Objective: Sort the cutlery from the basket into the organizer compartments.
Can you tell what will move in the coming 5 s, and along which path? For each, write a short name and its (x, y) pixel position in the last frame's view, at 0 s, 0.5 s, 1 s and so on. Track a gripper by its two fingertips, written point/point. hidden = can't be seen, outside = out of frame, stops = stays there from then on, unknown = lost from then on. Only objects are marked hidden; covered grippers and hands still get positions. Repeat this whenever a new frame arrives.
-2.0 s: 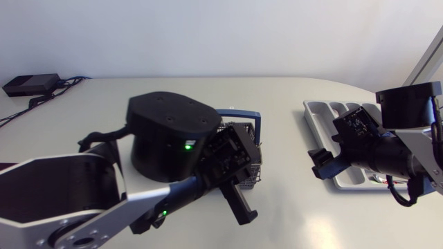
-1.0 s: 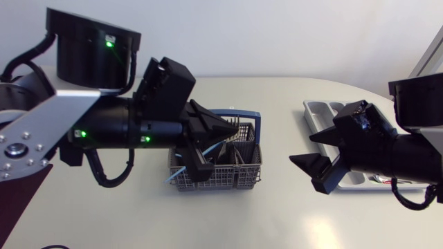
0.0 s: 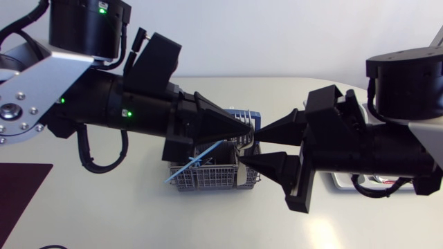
metal fork: (242, 147) (259, 144) (276, 142) (309, 130) (358, 112) (372, 111) (363, 120) (357, 126) (357, 126) (357, 126) hidden
robot's left gripper: (249, 138)/(249, 138) (252, 135)/(252, 135) (241, 114)/(249, 122) (185, 75)/(208, 95) (155, 113)/(176, 146) (142, 130)/(162, 165) (136, 137)/(155, 174) (133, 144)/(151, 181) (132, 165)/(148, 201) (156, 176)/(168, 202) (163, 177)/(176, 200)
robot's right gripper: (237, 161)/(249, 138) (236, 157)/(240, 148) (239, 163)/(239, 162) (313, 130)/(313, 130) (374, 104)/(374, 104) (375, 112)/(375, 112) (366, 120)/(366, 120) (358, 127)/(367, 125) (346, 111)/(369, 105) (312, 126)/(336, 113) (294, 140)/(318, 123)

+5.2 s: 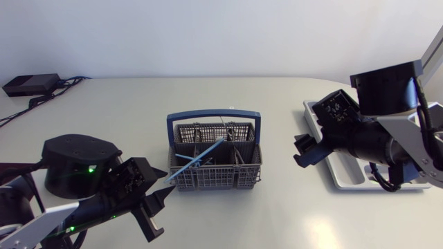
light blue straw: (195, 160) (195, 160) (197, 159) (188, 161) (177, 155) (190, 158) (217, 171) (242, 179) (248, 185) (271, 174) (320, 143)
robot's left gripper: (164, 174)/(177, 197) (171, 180)/(176, 188) (176, 181)/(176, 182) (165, 183)/(165, 183) (139, 186)/(139, 186) (141, 162)/(141, 162) (175, 176)/(175, 176) (196, 179)/(196, 179) (201, 182)/(201, 182) (208, 122)/(212, 154) (167, 78)/(185, 111)
robot's right gripper: (294, 140)/(318, 124) (294, 141)/(318, 124) (291, 144)/(315, 127) (289, 144)/(313, 127) (279, 152)/(302, 131) (274, 158)/(296, 133) (259, 184)/(274, 148) (241, 196)/(249, 168) (243, 190)/(244, 186) (258, 190)/(258, 189) (329, 133)/(330, 133)

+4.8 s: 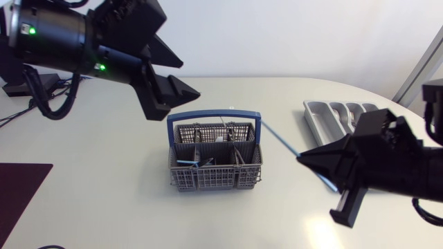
light blue straw: (299, 156) (352, 125) (340, 133) (329, 141) (328, 143) (328, 144) hidden hidden hidden (328, 144) (328, 144)
thin metal utensil: (204, 163) (204, 163) (204, 163) (204, 163) (204, 163) (204, 163) (204, 163) (204, 162) (202, 156) stops
robot's left gripper: (183, 72)/(199, 104) (163, 117)/(176, 151) (162, 143)/(172, 176) (168, 149)/(178, 181) (173, 156)/(180, 178) (173, 180)/(173, 182) (180, 195)/(180, 195) (181, 184)/(181, 184) (181, 174)/(181, 174) (170, 161)/(172, 170) (181, 152)/(185, 165)
robot's right gripper: (296, 161)/(297, 161) (348, 127)/(349, 127) (337, 135)/(338, 135) (327, 144)/(329, 144) (327, 131)/(343, 130) (285, 150)/(286, 149) (257, 180)/(257, 180) (251, 174)/(251, 174) (250, 166)/(250, 166) (259, 176)/(271, 160) (258, 181)/(275, 157)

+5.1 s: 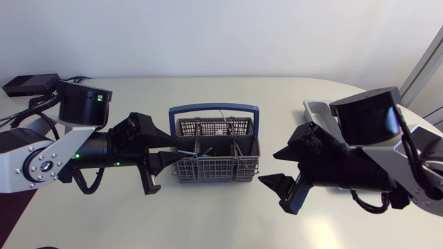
light blue straw: (195, 154) (197, 152) (193, 135) (185, 113) (216, 116) (241, 137) (272, 136) (307, 128) (327, 131) (336, 141) (334, 145)
robot's left gripper: (182, 150)/(186, 162) (187, 153)/(187, 154) (184, 144)/(184, 144) (171, 107)/(171, 108) (194, 95)/(194, 95) (227, 125)/(227, 125) (227, 122)/(228, 126) (186, 72)/(198, 87) (163, 120)/(178, 153) (176, 136)/(189, 168) (186, 142)/(199, 167)
robot's right gripper: (258, 181)/(275, 158) (257, 182)/(274, 158) (257, 187)/(273, 162) (258, 184)/(274, 157) (251, 153)/(271, 124) (239, 148)/(252, 128) (238, 149)/(239, 148) (288, 138)/(289, 137) (333, 135)/(334, 135) (332, 145)/(334, 145) (325, 146)/(343, 144)

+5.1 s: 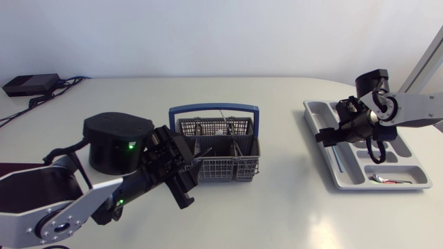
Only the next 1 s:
robot's left gripper: (190, 143)/(202, 167) (194, 153)/(200, 162) (197, 155)/(198, 158)
robot's right gripper: (322, 143)/(342, 140) (301, 140)/(325, 132) (290, 144)/(314, 135)

